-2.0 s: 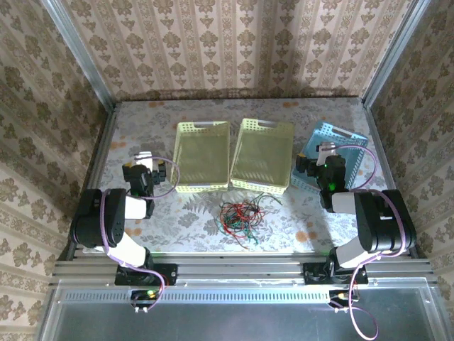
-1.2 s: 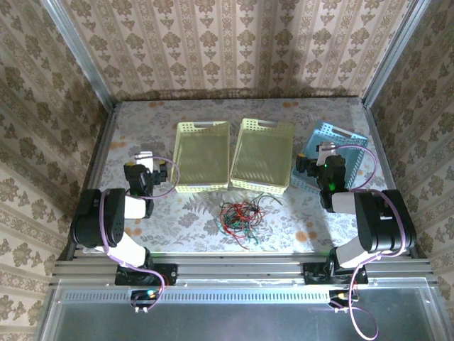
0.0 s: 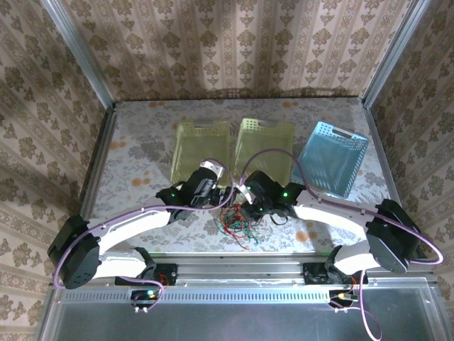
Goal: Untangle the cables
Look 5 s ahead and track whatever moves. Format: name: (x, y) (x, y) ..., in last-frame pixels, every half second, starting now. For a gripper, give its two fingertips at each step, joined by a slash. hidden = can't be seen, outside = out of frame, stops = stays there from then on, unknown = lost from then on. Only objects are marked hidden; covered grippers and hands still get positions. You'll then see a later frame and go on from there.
black cable: (257, 207) (257, 207) (257, 207) (258, 206) (264, 201) (274, 195) (283, 189) (319, 162) (338, 141) (334, 152) (338, 153)
robot's left gripper: (208, 180)/(232, 189) (206, 187)/(229, 197) (220, 194)/(241, 209) (229, 200)/(246, 217) (230, 201)/(245, 216) (229, 197)/(244, 211) (227, 195)/(243, 210) (225, 194)/(243, 211) (226, 193)/(244, 211) (234, 184)/(253, 201) (233, 183)/(253, 201)
robot's right gripper: (243, 212)/(249, 206) (245, 219)/(249, 215) (255, 202)/(263, 198) (256, 203)/(263, 201) (255, 206)/(261, 204) (266, 202)/(266, 202) (299, 182)/(300, 182) (343, 142)/(344, 142) (362, 106)/(362, 106) (345, 121)/(346, 121) (350, 129)/(351, 129)

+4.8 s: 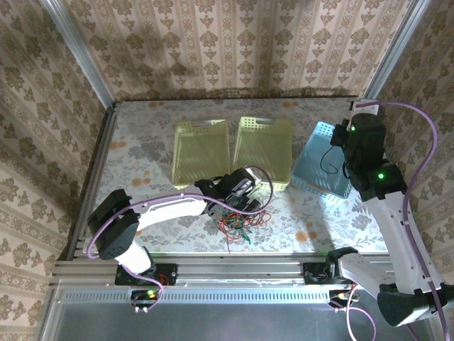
black cable: (336, 151) (342, 157) (337, 163) (327, 166) stops
black cable: (245, 208) (245, 208) (245, 208) (245, 208) (245, 208) (245, 208) (245, 208) (245, 202) (253, 189) (291, 167) (321, 152)
robot's left gripper: (234, 185)/(253, 203) (228, 176)/(249, 193) (225, 178)/(247, 193) (224, 177)/(246, 192) (219, 181)/(241, 194) (214, 196)/(234, 211) (213, 198)/(234, 212) (213, 198)/(233, 213) (217, 198)/(237, 213) stops
robot's right gripper: (350, 120)/(351, 120) (348, 150)/(348, 150) (334, 160)/(335, 160) (325, 162)/(332, 164) (284, 168)/(300, 169) (248, 205)/(260, 200) (239, 201)/(250, 197) (243, 199)/(244, 199) (255, 179)/(256, 179) (316, 128)/(317, 128) (362, 104)/(363, 104)

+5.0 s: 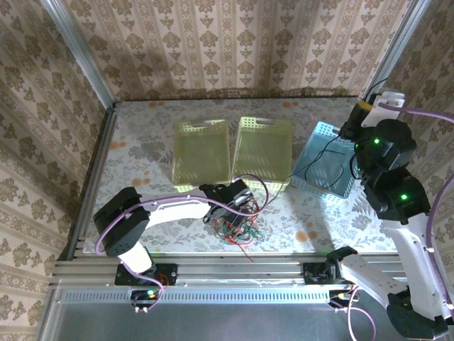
yellow-green plastic basket: (201, 155) (201, 155) (201, 155) (201, 155) (201, 155) (201, 155) (201, 155) (201, 155) (201, 155) (199, 154) (187, 152)
yellow-green plastic basket: (263, 153) (263, 153) (263, 153) (263, 153) (263, 153) (263, 153) (263, 153) (263, 153) (262, 153) (258, 154) (243, 154)
blue plastic basket: (330, 161) (330, 161) (330, 161) (330, 161) (330, 161) (330, 161) (330, 162) (330, 162) (331, 161) (323, 158) (299, 153)
black cable: (324, 168) (324, 168) (324, 168) (324, 168) (324, 168) (324, 168) (324, 168) (324, 169) (324, 169) (317, 167) (297, 163)
black cable: (321, 152) (376, 110) (344, 142) (328, 156) (324, 158) (321, 166) (319, 168) (319, 170) (318, 169) (310, 168) (291, 167)
robot's left gripper: (218, 198)/(239, 213) (218, 197)/(238, 212) (219, 196)/(239, 212) (220, 195)/(240, 211) (221, 194)/(241, 211) (220, 190)/(241, 206) (217, 183)/(239, 198) stops
robot's right gripper: (363, 103)/(363, 103) (386, 72)/(386, 72) (365, 85)/(365, 86) (352, 123)/(353, 123) (336, 141)/(337, 141) (318, 158)/(336, 161) (315, 161)/(333, 165) (300, 165)/(316, 170) (309, 159)/(324, 166) (305, 164)/(320, 171) (278, 169)/(293, 171)

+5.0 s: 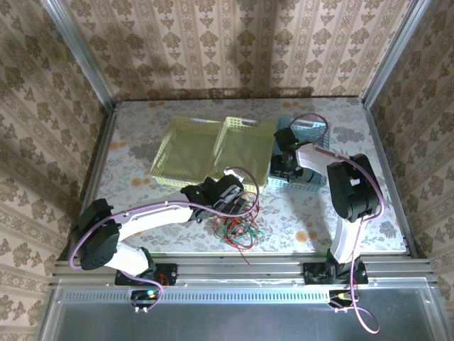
black cable: (232, 215) (232, 215) (232, 215) (232, 215) (232, 215) (232, 215) (233, 210) (237, 199) (238, 200) stops
red cable: (237, 218) (237, 218) (237, 220) (237, 220) (237, 220) (237, 220) (239, 214) (244, 202) (245, 204) stops
orange-red cable: (236, 232) (236, 232) (236, 232) (236, 232) (236, 232) (236, 232) (237, 226) (240, 215) (242, 216) stops
green cable: (238, 227) (238, 227) (238, 228) (238, 228) (238, 228) (238, 228) (240, 223) (244, 213) (245, 215) stops
robot's left gripper: (215, 185)/(238, 199) (210, 183)/(233, 196) (170, 188)/(197, 188) (169, 191)/(196, 190) (174, 189)/(200, 189) (174, 189)/(201, 189) (181, 188)/(208, 190) (209, 187)/(233, 196) (230, 191)/(238, 197) (236, 193)/(239, 195) (236, 195)/(238, 196)
robot's right gripper: (278, 169)/(293, 171) (275, 160)/(291, 160) (232, 221)/(241, 210) (234, 218)/(242, 208) (237, 212)/(245, 204) (238, 215)/(245, 207) (239, 207)/(239, 207) (254, 187)/(255, 186) (259, 201)/(260, 201) (256, 200)/(260, 198) (249, 199)/(254, 197)

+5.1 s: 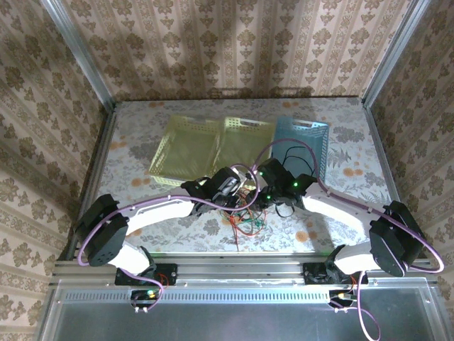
robot's left gripper: (235, 196)/(236, 197) (229, 203)/(230, 204) (229, 202)/(230, 202) (228, 204)/(228, 205) (227, 206)/(228, 206) (216, 203)/(221, 207) (201, 197)/(219, 207) (218, 195)/(236, 208) (182, 179)/(205, 180) (176, 184)/(199, 181) (183, 187)/(205, 186)
robot's right gripper: (248, 202)/(253, 200) (248, 208)/(252, 206) (251, 208)/(256, 206) (249, 212)/(256, 208) (252, 214)/(260, 210) (246, 212)/(253, 207) (235, 208)/(242, 203) (243, 202)/(250, 198) (239, 204)/(245, 200) (240, 212)/(246, 208) (242, 211)/(247, 207)

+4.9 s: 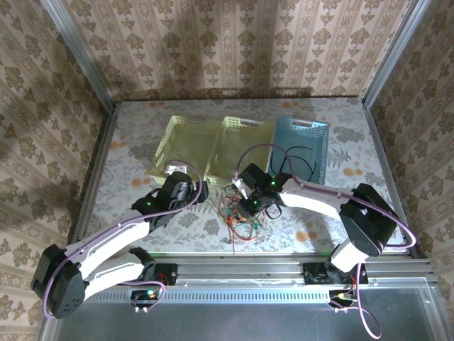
black cable: (237, 200) (238, 200) (244, 190) (249, 180) (256, 179) (261, 188) (266, 201) (270, 205) stops
red cable: (241, 212) (242, 209) (248, 199) (254, 189) (265, 178) (272, 185) (276, 203) (277, 209) stops
orange-red cable: (241, 222) (241, 221) (244, 215) (247, 210) (242, 207) (240, 208) (240, 211) stops
green cable: (243, 219) (242, 217) (245, 212) (248, 207) (243, 204) (242, 205) (243, 207) stops
robot's left gripper: (180, 186)/(202, 185) (200, 189)/(222, 193) (219, 192)/(239, 201) (226, 197)/(231, 200) (221, 197)/(222, 198) (219, 196)/(220, 196) (224, 200)/(225, 200) (227, 200)/(228, 201) stops
robot's right gripper: (242, 211)/(247, 207) (245, 204)/(245, 204) (249, 186)/(249, 186) (261, 163)/(262, 163) (289, 152)/(290, 152) (315, 160)/(315, 160) (305, 201)/(318, 206) (264, 206)/(273, 205) (260, 201)/(269, 199) (265, 208)/(273, 207) (264, 207)/(269, 206)

